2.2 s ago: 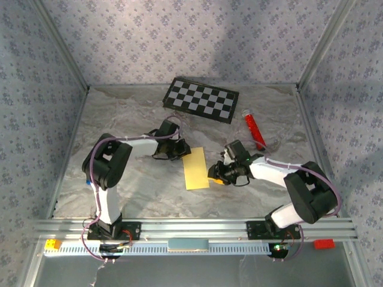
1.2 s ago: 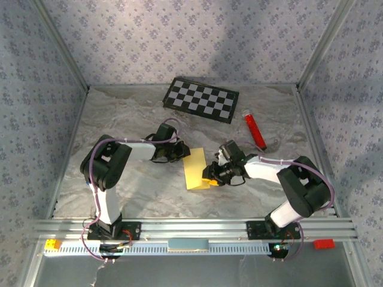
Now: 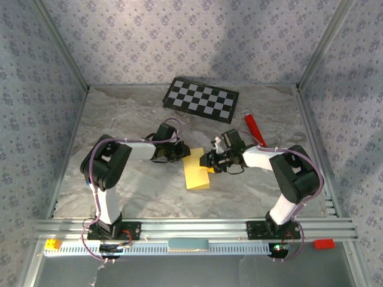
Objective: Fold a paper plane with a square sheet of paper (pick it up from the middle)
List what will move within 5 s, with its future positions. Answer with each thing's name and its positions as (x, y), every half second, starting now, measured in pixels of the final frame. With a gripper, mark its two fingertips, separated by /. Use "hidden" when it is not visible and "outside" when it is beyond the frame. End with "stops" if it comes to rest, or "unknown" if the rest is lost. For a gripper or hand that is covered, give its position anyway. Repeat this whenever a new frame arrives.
yellow paper sheet: (196, 169) (196, 169) (195, 166) (195, 164) (195, 164) (195, 164) (196, 163) (198, 161) stops
robot's left gripper: (189, 156)/(190, 155) (189, 155)/(191, 154) (182, 147)/(189, 145) (186, 161)/(193, 164) (198, 175)/(206, 183) (199, 178)/(207, 187) (201, 179)/(203, 182) (202, 179)/(202, 179) (203, 172)/(203, 172) stops
robot's right gripper: (198, 166)/(202, 169) (202, 171)/(203, 172) (203, 168)/(203, 168) (200, 163)/(202, 165) (202, 163)/(202, 163) (202, 163)/(202, 163) (203, 163)/(203, 163) (204, 161)/(206, 163) (217, 155)/(221, 160) (212, 166)/(213, 166) (207, 168)/(208, 169)

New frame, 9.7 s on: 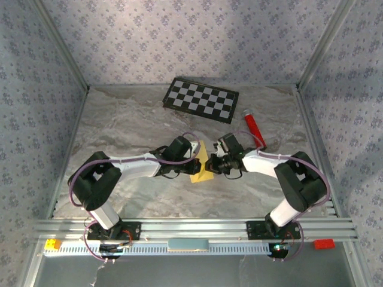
robot's left gripper: (200, 168)/(200, 168) (199, 167)/(199, 167) (195, 168)/(195, 168) (195, 166)/(195, 166) stops

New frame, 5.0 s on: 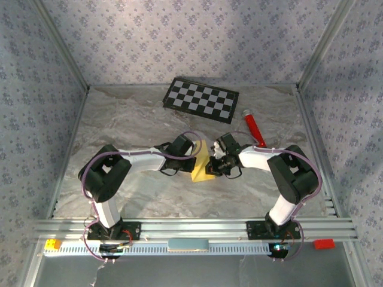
robot's left gripper: (192, 166)/(192, 166) (193, 166)/(193, 166) (194, 166)/(194, 166) (194, 166)/(194, 166) (194, 166)/(194, 166) (194, 166)/(194, 166) (194, 166)/(194, 166) (194, 166)/(194, 166) (194, 166)/(194, 166) (190, 165)/(195, 166) (197, 162)/(199, 161)
robot's right gripper: (206, 173)/(207, 173) (207, 172)/(207, 172) (199, 165)/(199, 165) (198, 167)/(198, 167) (201, 163)/(201, 163) (205, 162)/(205, 162) (208, 158)/(208, 158) (212, 152)/(212, 152) (202, 161)/(203, 161) (205, 164)/(205, 164) (206, 163)/(206, 163)

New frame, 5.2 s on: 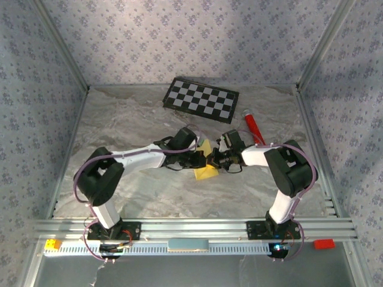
robot's left gripper: (205, 165)/(206, 165) (207, 171)/(207, 171) (205, 174)/(205, 174) (203, 176)/(203, 176) (199, 178)/(199, 178) (193, 182)/(193, 182) (203, 168)/(203, 168) (199, 173)/(199, 173) stops
robot's right gripper: (206, 163)/(206, 163) (206, 163)/(206, 163) (206, 163)/(206, 163) (206, 163)/(206, 164) (206, 163)/(206, 164) (205, 163)/(206, 163) (205, 163)/(206, 163) (206, 163)/(206, 163) (203, 165)/(203, 165) (212, 156)/(213, 156) (205, 160)/(205, 160)

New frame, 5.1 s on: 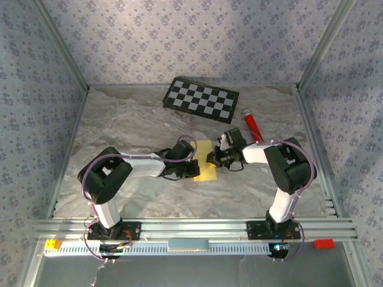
robot's left gripper: (198, 174)/(198, 174) (202, 168)/(202, 168) (206, 169)/(206, 169) (206, 170)/(206, 170) (203, 172)/(203, 172) (197, 177)/(198, 177) (190, 181)/(192, 180) (200, 174)/(201, 174) (194, 180)/(196, 180) (194, 169)/(195, 169) (200, 169)/(200, 169)

